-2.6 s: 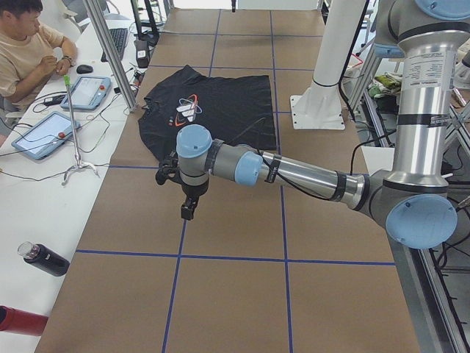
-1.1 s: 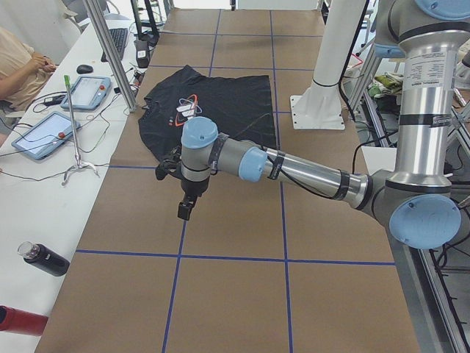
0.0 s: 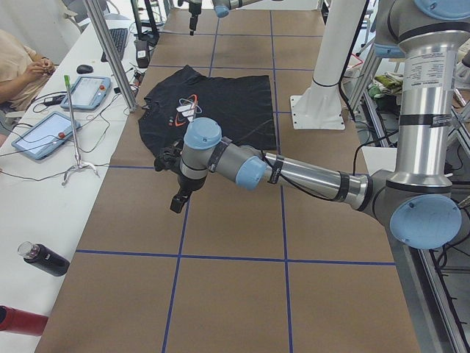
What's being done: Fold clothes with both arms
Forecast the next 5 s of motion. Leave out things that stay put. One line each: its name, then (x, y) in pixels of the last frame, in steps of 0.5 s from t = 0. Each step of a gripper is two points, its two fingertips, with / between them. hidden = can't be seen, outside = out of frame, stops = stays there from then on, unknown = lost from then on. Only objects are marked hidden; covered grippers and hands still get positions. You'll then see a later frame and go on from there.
robot's left gripper: (178, 210)/(193, 190) (178, 211)/(192, 190) (178, 210)/(191, 190) (178, 210)/(192, 190) (178, 210)/(192, 190) (178, 210)/(192, 189) (178, 210)/(192, 189) (178, 210)/(192, 190) (178, 211)/(192, 190) (178, 209)/(192, 189) (175, 199)/(189, 180)
robot's right gripper: (192, 36)/(195, 31) (184, 58)/(188, 53) (183, 64)/(187, 59) (184, 65)/(188, 60) (185, 66)/(189, 62) (186, 66)/(187, 64) (184, 65)/(184, 65) (179, 71)/(180, 71) (180, 82)/(180, 82) (179, 87)/(179, 87) (178, 89)/(182, 87)

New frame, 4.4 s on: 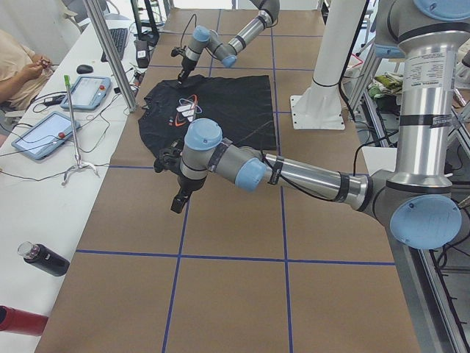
robot's left gripper: (178, 210)/(192, 190) (176, 202)/(190, 183) (166, 180)/(178, 162) (164, 172)/(173, 155) (166, 171)/(173, 155) (165, 172)/(170, 157) (164, 171)/(167, 161) (165, 170)/(167, 163) (164, 166)/(164, 166) (167, 147)/(167, 146) (172, 126)/(172, 126)
robot's right gripper: (179, 86)/(179, 86) (178, 89)/(181, 87) (186, 86)/(192, 82) (197, 77)/(202, 74) (202, 70)/(208, 68) stops

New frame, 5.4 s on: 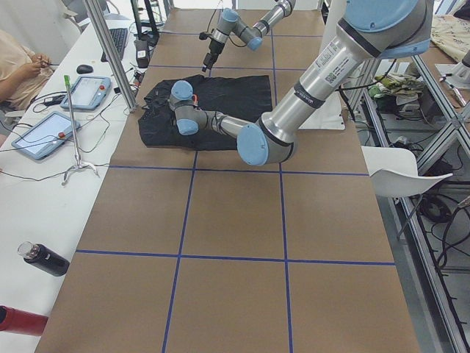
robot's left gripper: (172, 120)/(172, 120) (172, 120)/(172, 119) (173, 118)/(172, 112) (182, 111)/(181, 98) (196, 105)/(195, 90) (199, 98)/(198, 83) stops
robot's right gripper: (204, 72)/(209, 69) (204, 73)/(209, 70) (205, 71)/(211, 69) (219, 69)/(226, 69) (239, 68)/(248, 65) (256, 71)/(264, 67) (265, 76)/(272, 71) (267, 78)/(273, 74) (267, 79)/(272, 75) (267, 78)/(269, 76) (267, 76)/(267, 76)

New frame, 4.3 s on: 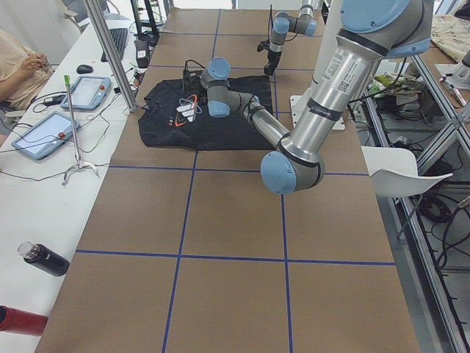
black printed t-shirt: (209, 113) (209, 113) (209, 113) (209, 112) (211, 112) (213, 111) (213, 111) (213, 111) (213, 111) (214, 111) (218, 110)
robot's left gripper: (198, 101)/(198, 85) (198, 101)/(197, 85) (212, 100)/(211, 85) (245, 116)/(242, 99) (261, 131)/(257, 114) (272, 145)/(267, 131) (276, 148)/(273, 139) (277, 151)/(274, 143) (277, 150)/(275, 146) (276, 147)/(276, 146) (283, 135)/(283, 135)
robot's right gripper: (267, 79)/(271, 75) (267, 77)/(268, 77) (267, 74)/(267, 74) (272, 72)/(272, 72) (275, 72)/(275, 72) (275, 72)/(275, 72) (275, 72)/(275, 72) (275, 72)/(275, 72) (275, 72)/(275, 72) (275, 72)/(275, 71) (277, 68)/(277, 68)

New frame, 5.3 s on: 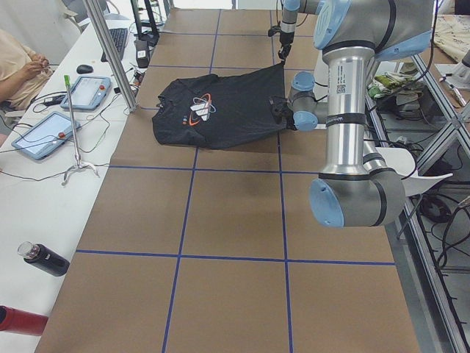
black printed t-shirt: (220, 109) (217, 109) (213, 109) (210, 110) (206, 110) (202, 111) stops
robot's left gripper: (288, 128)/(288, 127) (294, 119)/(294, 119) (278, 113)/(278, 113) (243, 119)/(243, 119) (208, 123)/(208, 123) (192, 120)/(192, 119) (181, 127)/(181, 127) (171, 136)/(171, 136) (165, 139)/(165, 138) (163, 138)/(163, 133) (164, 135)/(163, 128)
robot's right gripper: (283, 65)/(283, 65) (289, 62)/(289, 62) (275, 57)/(275, 56) (249, 52)/(249, 51) (232, 44)/(232, 44) (219, 49)/(220, 49) (208, 56)/(208, 56) (197, 63)/(197, 63) (192, 66)/(193, 66) (191, 67)/(195, 65) (216, 72)/(224, 69)

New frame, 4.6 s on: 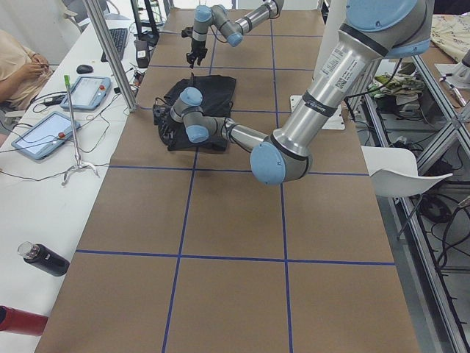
black printed t-shirt: (200, 113) (200, 113) (200, 113) (200, 113) (200, 113) (201, 112) (212, 107) (223, 101) (231, 99) (239, 98) (246, 96)
robot's left gripper: (163, 138)/(163, 132) (164, 135)/(164, 128) (164, 133)/(164, 126) (164, 132)/(164, 125) (165, 133)/(165, 126) (166, 134)/(165, 127) (167, 133)/(166, 126) (175, 124)/(175, 116) (186, 114)/(186, 106) (200, 110)/(199, 102) (220, 119)/(217, 111)
robot's right gripper: (192, 68)/(197, 66) (219, 73)/(226, 70) (228, 76)/(235, 74) (231, 79)/(237, 77) (231, 81)/(238, 79) (234, 80)/(234, 80) (239, 72)/(239, 72) (267, 69)/(267, 69) (299, 71)/(299, 71) (287, 65)/(294, 62) (256, 52)/(267, 52)

